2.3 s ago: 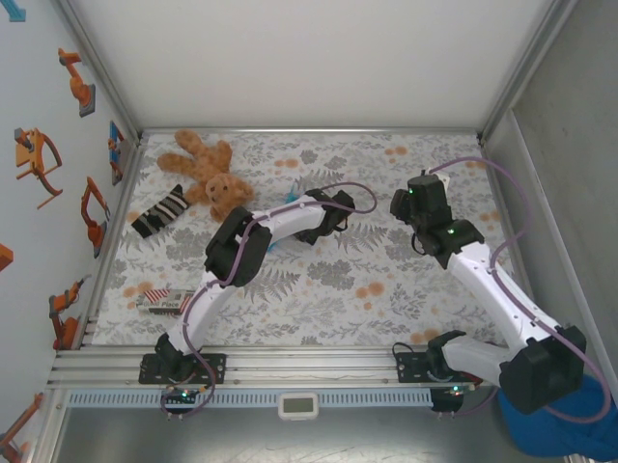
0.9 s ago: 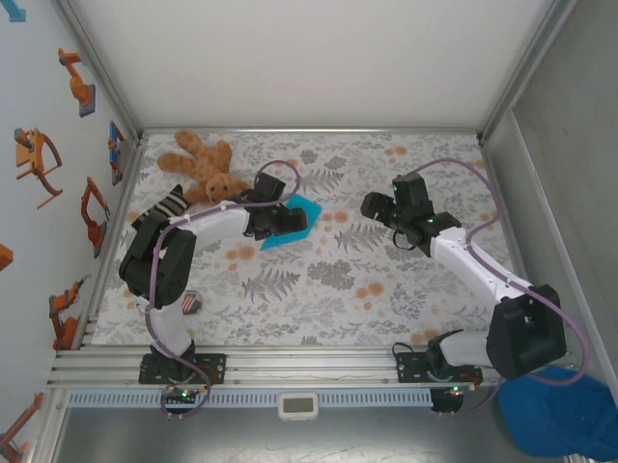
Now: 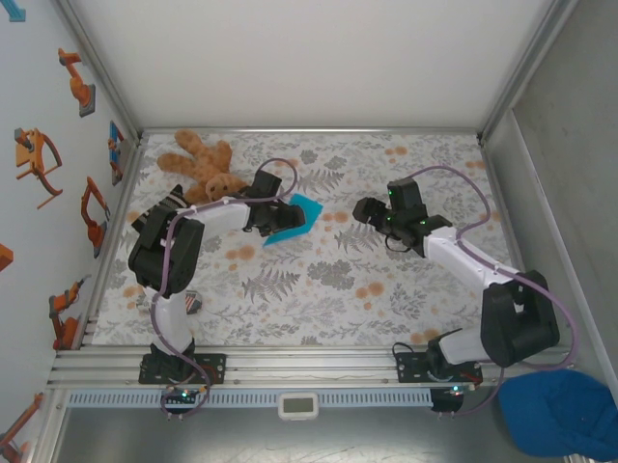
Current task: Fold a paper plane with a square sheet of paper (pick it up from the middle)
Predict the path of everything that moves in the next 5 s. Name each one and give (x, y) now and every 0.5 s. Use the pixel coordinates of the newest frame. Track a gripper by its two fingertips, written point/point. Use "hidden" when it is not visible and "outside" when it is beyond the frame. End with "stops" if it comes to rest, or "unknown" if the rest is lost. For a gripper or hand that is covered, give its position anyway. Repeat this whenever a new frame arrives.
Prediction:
blue sheet of paper: (295, 218) (305, 221) (316, 224) (315, 225) (314, 226) (321, 225) (333, 224) (345, 222) (351, 222) stops
robot's left gripper: (281, 228)/(302, 223) (308, 241)/(322, 237) (311, 237)/(322, 233) (303, 236)/(312, 233) (302, 238)/(310, 235) (302, 238)/(310, 235) (297, 224)/(313, 221) (321, 231)/(338, 240) (335, 240)/(345, 255) (339, 240)/(345, 250) (339, 241)/(344, 248)
robot's right gripper: (359, 210)/(380, 221) (351, 228)/(365, 241) (340, 230)/(352, 241) (332, 228)/(344, 237) (325, 225)/(333, 231) (323, 226)/(324, 227) (335, 218)/(335, 218) (352, 221)/(353, 221) (354, 230)/(354, 231) stops

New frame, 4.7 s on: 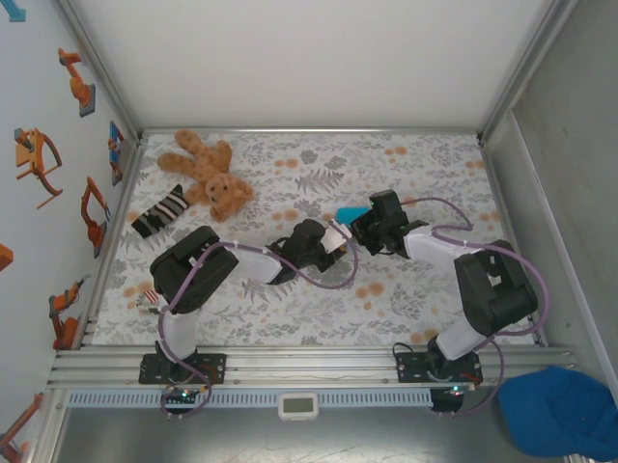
blue sheet of paper: (351, 223) (351, 224) (345, 228) (343, 226) (339, 227) (335, 228) (333, 227) stops
robot's left gripper: (339, 240)/(345, 249) (340, 242)/(343, 248) (338, 248)/(340, 251) (332, 243)/(333, 244) stops
robot's right gripper: (352, 231)/(352, 231) (352, 230)/(354, 235) (361, 219)/(371, 236) (366, 219)/(376, 236) (365, 221)/(377, 235) (348, 222)/(360, 232) (339, 226)/(354, 234) (337, 228)/(353, 235) stops

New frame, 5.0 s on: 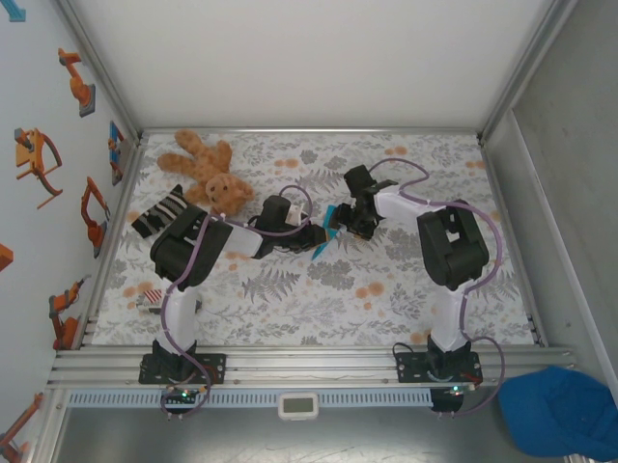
robot's left gripper: (327, 242)/(330, 241) (326, 242)/(327, 242) (326, 242)/(326, 241) (325, 242)/(325, 242) (324, 242)/(325, 242) (324, 242)/(325, 241) (324, 242)/(325, 241) (322, 244)/(324, 242) (320, 247)/(322, 246) (316, 250)/(319, 248) (320, 241)/(325, 240)
robot's right gripper: (334, 229)/(353, 236) (332, 228)/(353, 236) (333, 218)/(352, 226) (327, 219)/(332, 223) (323, 223)/(327, 227) stops

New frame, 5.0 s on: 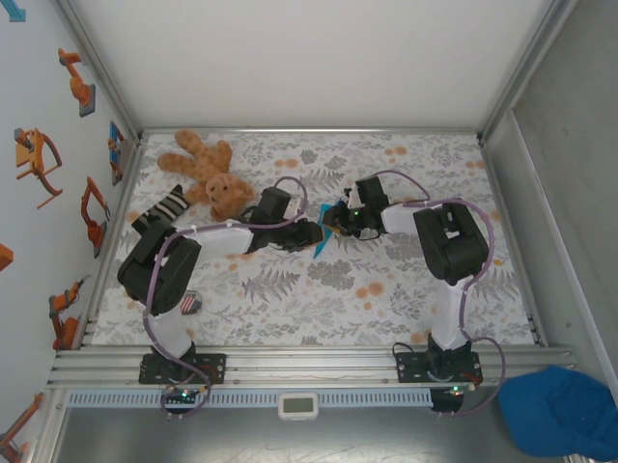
robot's right gripper: (322, 222)/(327, 226) (323, 222)/(327, 226) (323, 222)/(327, 226) (323, 223)/(327, 226) (323, 223)/(327, 226) (323, 223)/(327, 226) (323, 222)/(328, 226) (325, 221)/(325, 221) (322, 237)/(322, 237) stops

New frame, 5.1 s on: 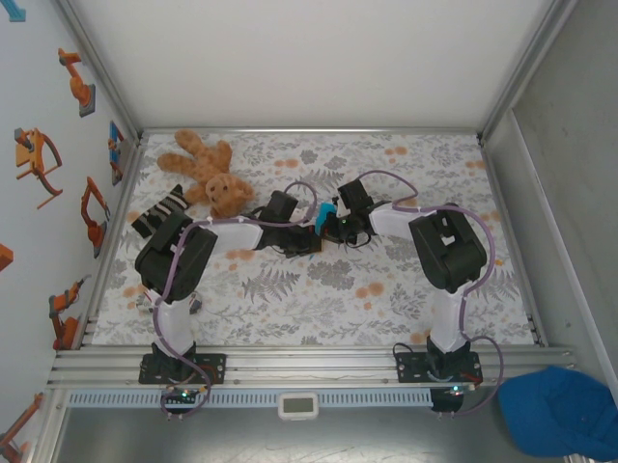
robot's left gripper: (323, 250)/(323, 250) (320, 253)/(320, 253) (319, 253)/(319, 253) (309, 265)/(309, 265) (317, 247)/(317, 247) stops
robot's right gripper: (322, 237)/(322, 237) (322, 237)/(322, 237) (322, 237)/(322, 237) (322, 236)/(322, 236) (323, 237)/(323, 237) (323, 237)/(323, 237) (328, 227)/(328, 227) (336, 225)/(336, 225) (335, 221)/(335, 221) (340, 212)/(340, 212) (347, 199)/(347, 199)

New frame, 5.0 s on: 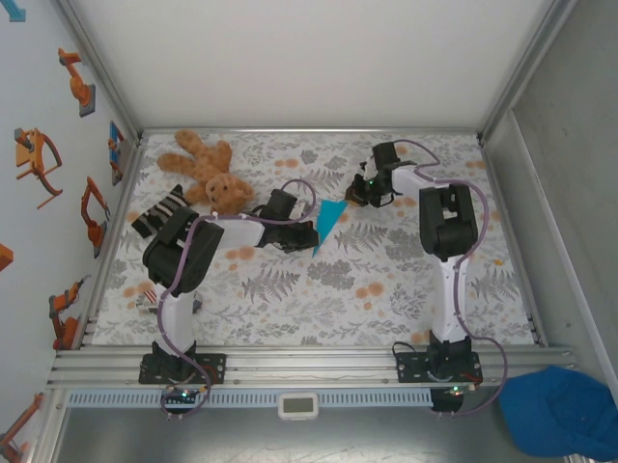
robot's left gripper: (319, 245)/(319, 245) (319, 246)/(319, 246) (319, 246)/(319, 246) (319, 246)/(319, 246) (319, 246)/(319, 246) (320, 246)/(320, 246) (308, 211)/(320, 209) (235, 216)/(267, 214) (229, 220)/(261, 217) (232, 223)/(263, 220) (228, 225)/(258, 218)
robot's right gripper: (347, 200)/(347, 200) (353, 191)/(353, 192) (326, 233)/(326, 233) (321, 232)/(321, 233) (330, 220)/(331, 220) (363, 193)/(363, 193) (366, 183)/(374, 187) (321, 222)/(337, 223) (323, 221)/(338, 222) (333, 221)/(338, 222) (332, 212)/(332, 212)

